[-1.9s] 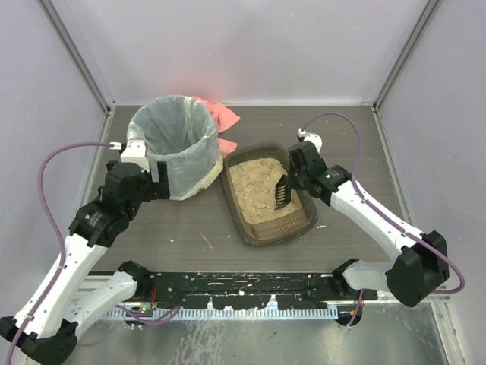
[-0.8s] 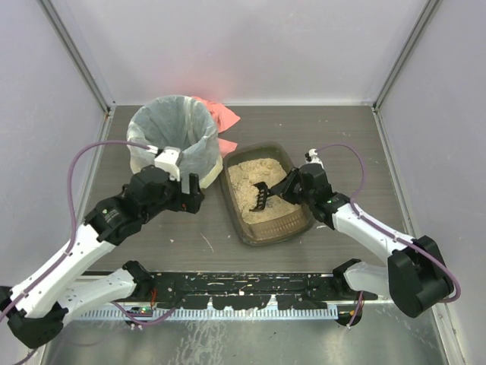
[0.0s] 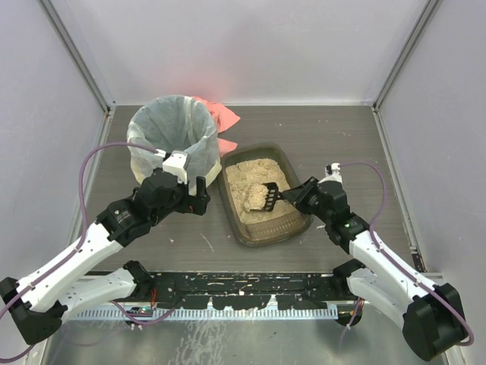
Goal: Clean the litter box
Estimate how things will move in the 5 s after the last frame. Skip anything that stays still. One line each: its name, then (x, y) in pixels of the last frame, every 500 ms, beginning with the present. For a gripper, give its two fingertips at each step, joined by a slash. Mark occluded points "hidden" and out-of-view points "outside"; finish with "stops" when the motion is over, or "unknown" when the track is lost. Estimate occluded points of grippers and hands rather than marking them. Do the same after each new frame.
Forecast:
black slotted litter scoop: (270, 197) (274, 195) (277, 191) (279, 186) (279, 186) (279, 186) (276, 184) (274, 183) stops
beige litter clumps: (257, 196) (263, 194) (265, 189) (270, 183) (270, 183) (271, 183) (270, 183) (269, 183) (268, 182) stops
robot's left gripper: (180, 190)/(208, 196) (165, 184)/(195, 189) (161, 184)/(190, 189) (160, 182)/(190, 187) (160, 182)/(191, 187) (159, 181)/(190, 186) (160, 181)/(190, 186) (162, 181)/(192, 187) (162, 181)/(192, 187) (158, 180)/(189, 186) (157, 181)/(187, 186)
robot's right gripper: (284, 193)/(287, 195) (294, 192)/(296, 195) (298, 190)/(299, 192) (304, 187)/(304, 189) (304, 188)/(304, 190) (303, 187)/(303, 189) (301, 185)/(301, 187) stops

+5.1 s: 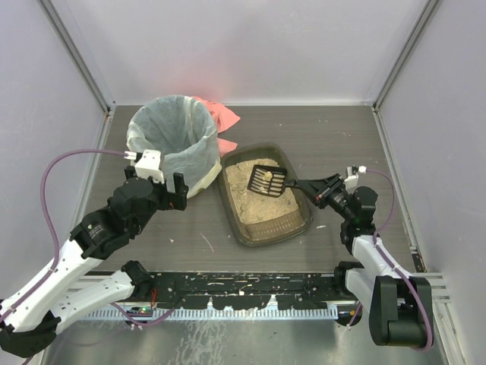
black slotted litter scoop: (272, 181) (275, 174) (275, 170) (273, 171) (271, 172) (267, 172) (264, 171) (242, 142) (206, 103) (187, 103) (186, 115)
beige litter clumps: (267, 179) (269, 171) (268, 167) (266, 169) (264, 171) (262, 174) (259, 173) (236, 147) (202, 110) (182, 117) (187, 127)
robot's left gripper: (156, 182)/(186, 186) (154, 185)/(184, 189) (141, 187)/(171, 187) (138, 190)/(169, 189) (140, 190)/(171, 189) (140, 190)/(171, 189) (140, 190)/(171, 189) (142, 191)/(173, 190) (153, 197)/(182, 196) (154, 200)/(183, 198) (146, 201)/(175, 199)
robot's right gripper: (298, 181)/(298, 184) (298, 180)/(299, 182) (306, 151)/(307, 153) (298, 168)/(298, 170) (296, 172)/(296, 175) (294, 174)/(295, 176) (293, 174)/(293, 177) (286, 136)/(287, 138) (233, 96)/(235, 98) (205, 96)/(208, 95) (199, 110)/(201, 107)

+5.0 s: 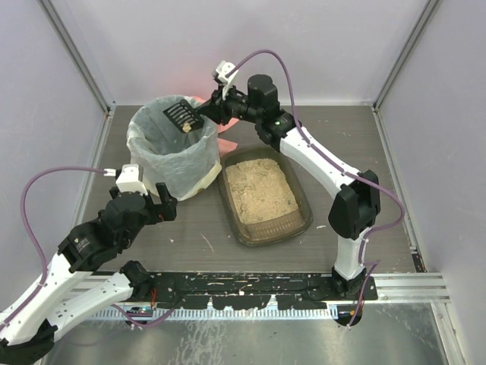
black slotted litter scoop: (186, 115) (173, 113) (216, 125) (257, 138) (278, 162) (279, 167) hidden hidden hidden hidden hidden
robot's left gripper: (146, 201)/(175, 199) (144, 204)/(173, 202) (151, 201)/(180, 201) (165, 191)/(194, 196) (165, 189)/(194, 194) (164, 189)/(194, 193) (149, 188)/(179, 189) (146, 189)/(176, 190) stops
robot's right gripper: (198, 110)/(201, 107) (183, 112)/(185, 107) (209, 109)/(213, 105) (275, 143)/(280, 141) (281, 161)/(286, 161) (273, 156)/(278, 154) (267, 154)/(271, 152) (263, 158)/(266, 155) (259, 159)/(262, 157) (256, 158)/(259, 156) (253, 159)/(257, 156)

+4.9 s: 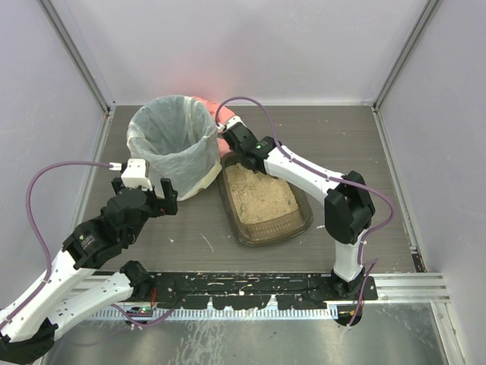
black slotted litter scoop: hidden (267, 169) (272, 164) (267, 169) (262, 174) (263, 180) (265, 185) (265, 185) (265, 184) (270, 180) (271, 178)
robot's right gripper: (254, 158)/(257, 156) (256, 156)/(260, 154) (272, 153)/(276, 152) (274, 161)/(278, 161) (270, 169)/(273, 170) (273, 176)/(275, 178) (278, 179)/(280, 181) (282, 177)/(284, 179) (286, 181)/(287, 183) (295, 180)/(296, 182) (298, 178)/(298, 180)

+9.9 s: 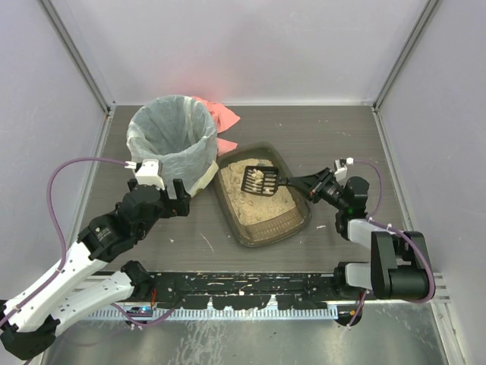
black slotted litter scoop: (264, 181) (266, 180) (266, 181) (259, 178) (257, 172) (249, 133) (217, 98) (188, 103) (181, 113) (177, 126) (188, 110)
beige litter clumps: (257, 178) (260, 178) (263, 176) (255, 174) (251, 170) (244, 130) (212, 96) (182, 104) (170, 122) hidden hidden
robot's left gripper: (159, 195)/(188, 195) (159, 195)/(188, 195) (160, 195)/(188, 195) (160, 195)/(189, 195) (155, 193)/(185, 193) (147, 193)/(177, 192) (139, 197)/(169, 195) (131, 204)/(161, 201) stops
robot's right gripper: (289, 179)/(290, 181) (291, 178)/(292, 180) (291, 180)/(291, 182) (289, 177)/(289, 179) (284, 172)/(285, 174) (285, 133)/(285, 135) (239, 97)/(240, 99) (212, 97)/(214, 97) (195, 110)/(198, 107) (185, 126)/(188, 121) (204, 111)/(208, 107)

